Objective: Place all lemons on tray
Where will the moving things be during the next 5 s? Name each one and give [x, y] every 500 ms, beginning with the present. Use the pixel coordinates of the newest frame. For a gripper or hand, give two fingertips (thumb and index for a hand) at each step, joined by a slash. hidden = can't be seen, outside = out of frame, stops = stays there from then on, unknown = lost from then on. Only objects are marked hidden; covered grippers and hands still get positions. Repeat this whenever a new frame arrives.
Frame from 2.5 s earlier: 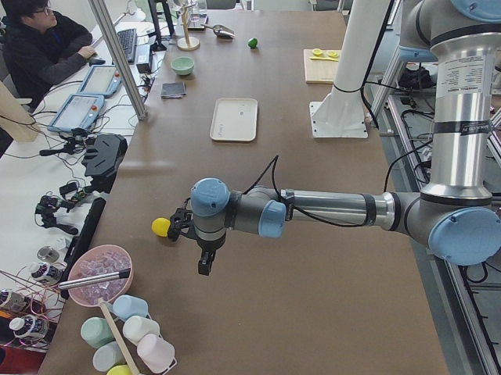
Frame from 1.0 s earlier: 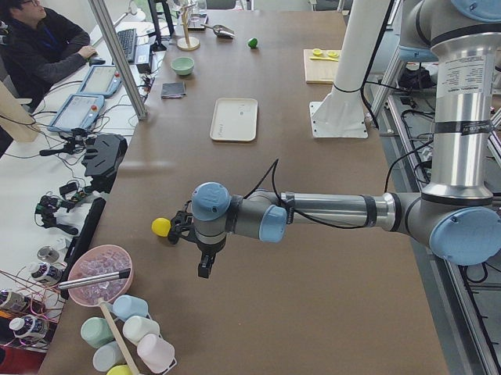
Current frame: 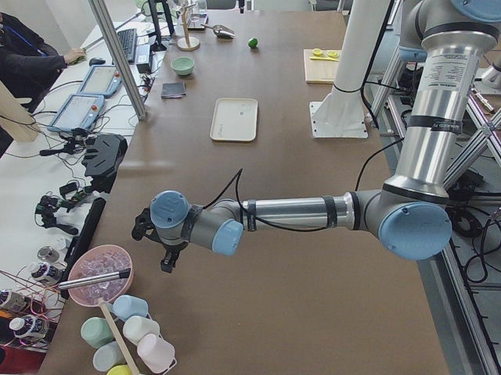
yellow lemon: hidden hidden [164, 227] [164, 227] [164, 227] [164, 227] [164, 227] [164, 227] [164, 223] [167, 204] [183, 178]
hand (as seen in the image) on the left: outside outside outside outside outside [68, 50]/[75, 48] [63, 34]/[66, 30] [57, 18]/[57, 12] [54, 6]/[52, 0] outside outside
robot's left gripper: [173, 265]/[185, 238] [170, 237]/[185, 217] [160, 228]/[176, 211] [152, 230]/[168, 214] [153, 231]/[169, 215] [153, 233]/[170, 219] [154, 236]/[170, 222] [157, 237]/[173, 224] [159, 233]/[170, 223] [164, 214]/[172, 201] [189, 179]/[193, 166]
robot's right gripper: [239, 10]/[237, 5] [235, 20]/[233, 15] [235, 25]/[232, 19] stops

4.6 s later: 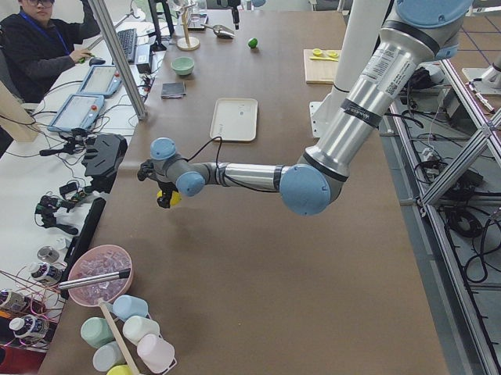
yellow lemon: [169, 198] [188, 170] [206, 143] [220, 123] stops
robot's left gripper: [169, 205]/[176, 193] [197, 170]/[200, 158] [217, 142]/[216, 130] [225, 130]/[223, 118] [224, 130]/[221, 114] [203, 141]/[201, 124] [183, 173]/[186, 155] [169, 213]/[180, 195] [165, 228]/[179, 209] stops
robot's right gripper: [234, 26]/[232, 20] [234, 26]/[232, 21] [234, 26]/[232, 21] [234, 26]/[232, 20] [234, 27]/[232, 21] [234, 30]/[233, 24] [235, 33]/[234, 27] [240, 32]/[238, 24] [250, 31]/[248, 23] [252, 34]/[248, 27] [254, 40]/[247, 34]

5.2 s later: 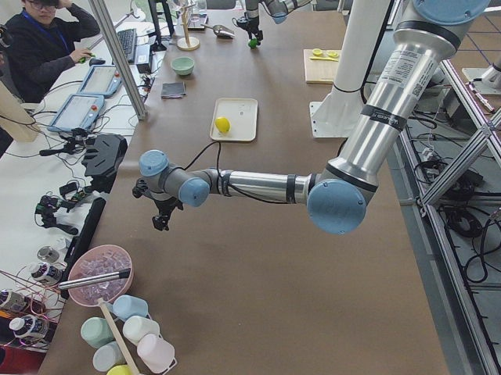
green lime-like lemon: [253, 43] [253, 43] [253, 43] [253, 43] [253, 43] [248, 52] [244, 63] [239, 74] [238, 87] [236, 101] [237, 99]
robot's right gripper: [255, 42]/[247, 36] [253, 39]/[245, 33] [251, 37]/[243, 31] [252, 38]/[244, 32] [254, 41]/[246, 36] [249, 43]/[244, 40] [239, 51]/[236, 46] [237, 77]/[236, 72] [234, 96]/[235, 88] [229, 92]/[231, 83] [217, 71]/[219, 62]

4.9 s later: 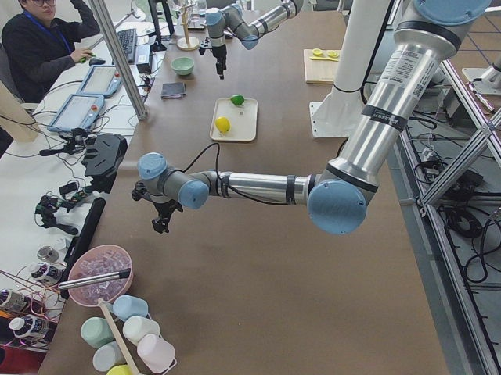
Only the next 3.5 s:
robot's left gripper: [166, 231]/[180, 213] [159, 240]/[171, 218] [161, 273]/[176, 247] [201, 310]/[211, 279] [217, 322]/[220, 288] [216, 320]/[218, 286] [210, 318]/[214, 285] [209, 317]/[212, 284]
robot's right gripper: [219, 76]/[221, 67] [215, 42]/[215, 35] [229, 10]/[227, 3] [247, 2]/outside [251, 2]/outside stops

